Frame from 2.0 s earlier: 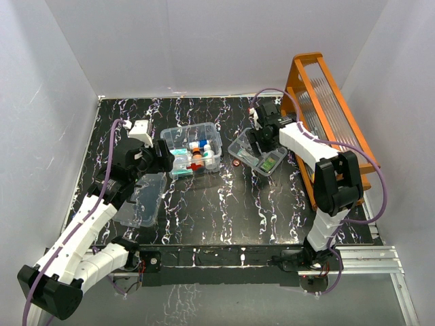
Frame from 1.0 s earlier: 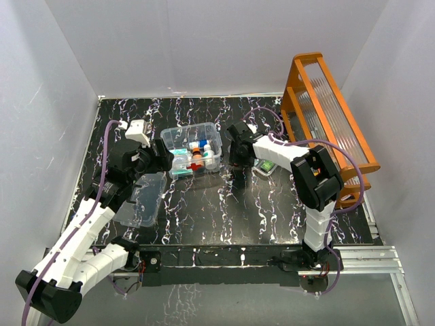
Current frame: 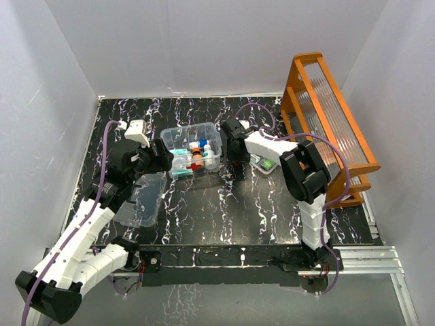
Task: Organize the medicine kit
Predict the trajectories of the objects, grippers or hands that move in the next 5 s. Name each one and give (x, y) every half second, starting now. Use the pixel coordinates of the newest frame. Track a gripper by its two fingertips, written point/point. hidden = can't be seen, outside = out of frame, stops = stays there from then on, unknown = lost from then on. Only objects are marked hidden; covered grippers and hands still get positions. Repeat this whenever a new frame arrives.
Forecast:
small round red tin: (236, 163) (236, 163) hidden hidden (251, 136) (250, 140) hidden hidden hidden hidden hidden
robot's right gripper: (233, 162)/(241, 162) (234, 161)/(239, 161) (234, 149)/(240, 149) (245, 133)/(250, 134) (249, 134)/(255, 135) (245, 136)/(255, 137) (252, 143)/(266, 142) (256, 154)/(267, 150) (255, 150)/(265, 147) (256, 152)/(261, 150) (255, 153)/(261, 151)

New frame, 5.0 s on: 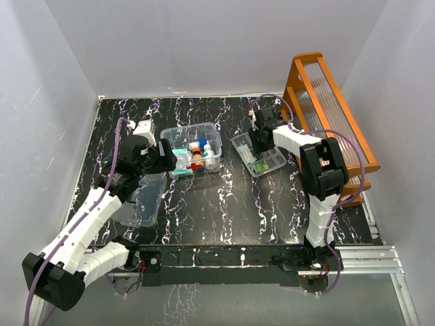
clear divided tray: (259, 153) (260, 157) (260, 161) (263, 158) (265, 151) (251, 148) (229, 149) (217, 153) (211, 160) stops
clear medicine box with red cross: (192, 150) (193, 150) (194, 149) (198, 154) (204, 162) (209, 165) stops
robot's left gripper: (157, 159)/(176, 158) (155, 158)/(173, 155) (162, 154)/(170, 152) (168, 153)/(172, 154) (176, 153)/(180, 154) (180, 151)/(189, 153) (152, 134)/(166, 132) (140, 128)/(155, 124) (146, 134)/(161, 130) (147, 136)/(162, 132) (148, 138)/(163, 133)
robot's right gripper: (256, 152)/(260, 151) (253, 155)/(258, 154) (256, 160)/(261, 159) (259, 157)/(264, 157) (262, 149)/(268, 149) (246, 147)/(252, 145) (222, 144)/(227, 141) (213, 153)/(216, 150) (209, 159)/(211, 155) (208, 162)/(211, 158) (209, 163)/(213, 157)

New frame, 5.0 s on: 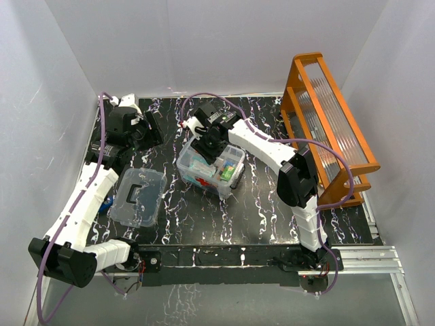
clear lid with black handle: (139, 197) (139, 197) (139, 197) (139, 197) (150, 195) (157, 196) (157, 195) (159, 194) (165, 195) stops
robot's left gripper: (148, 138)/(163, 134) (148, 161)/(165, 155) (142, 187)/(160, 180) (130, 190)/(150, 179) (144, 192)/(158, 180) (141, 189)/(156, 178) (130, 193)/(150, 183) (136, 198)/(152, 185) (141, 207)/(154, 192) (138, 205)/(151, 192) (142, 207)/(155, 196)
robot's right gripper: (209, 163)/(214, 156) (207, 153)/(217, 142) (214, 159)/(226, 151) stops

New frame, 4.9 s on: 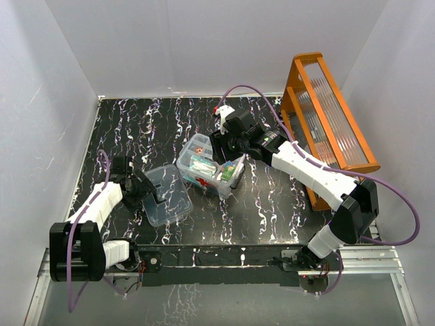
robot's right gripper: (213, 158)/(225, 152) (214, 158)/(225, 153) (213, 161)/(223, 156) (212, 161)/(222, 156) (208, 163)/(218, 161) (204, 160)/(214, 160) (201, 163)/(212, 162) (201, 163)/(212, 163) (199, 165)/(210, 164) (191, 176)/(202, 174) (185, 185)/(196, 184)

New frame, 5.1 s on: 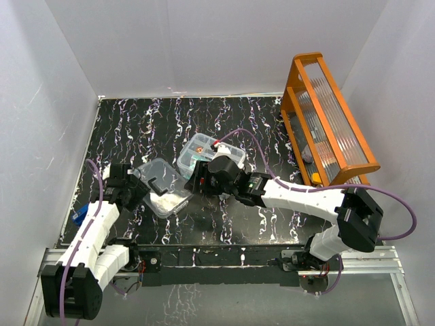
robot's left gripper: (139, 201)/(147, 191) (136, 200)/(147, 186) (139, 204)/(154, 190) (140, 204)/(155, 191) (144, 200)/(153, 191) (141, 206)/(150, 195) (136, 200)/(146, 190) (132, 189)/(140, 179) (133, 202)/(147, 185) (137, 208)/(151, 194) (138, 207)/(151, 193)
robot's right gripper: (185, 186)/(199, 187) (181, 184)/(197, 187) (181, 192)/(197, 192) (182, 194)/(197, 193) (182, 191)/(198, 192) (179, 189)/(197, 192) (177, 182)/(196, 187) (177, 175)/(198, 180) (177, 180)/(197, 179) (175, 191)/(194, 187) (175, 190)/(193, 187)

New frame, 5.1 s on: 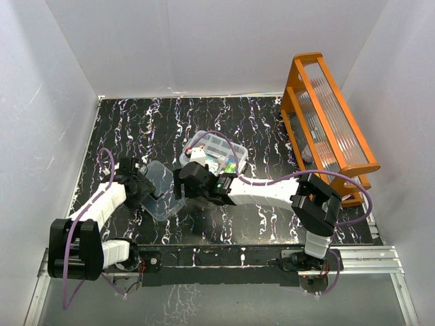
clear lid with black handle: (160, 191) (160, 192) (164, 196) (165, 196) (166, 196) (168, 197) (171, 200) (175, 199) (177, 198) (174, 197) (165, 191)
robot's left gripper: (139, 205)/(151, 193) (140, 208)/(149, 197) (142, 209)/(151, 199) (138, 207)/(151, 194) (141, 207)/(154, 195) (145, 205)/(155, 195) (150, 209)/(159, 199) (154, 208)/(163, 198) (156, 208)/(163, 199) (148, 211)/(160, 196) (124, 181)/(140, 165)
robot's right gripper: (175, 190)/(193, 187) (178, 194)/(197, 194) (183, 192)/(200, 198) (185, 190)/(201, 198) (187, 194)/(203, 200) (187, 194)/(204, 200) (194, 195)/(210, 203) (197, 198)/(211, 207) (196, 197)/(201, 201) (193, 196)/(197, 199) (185, 175)/(189, 178)

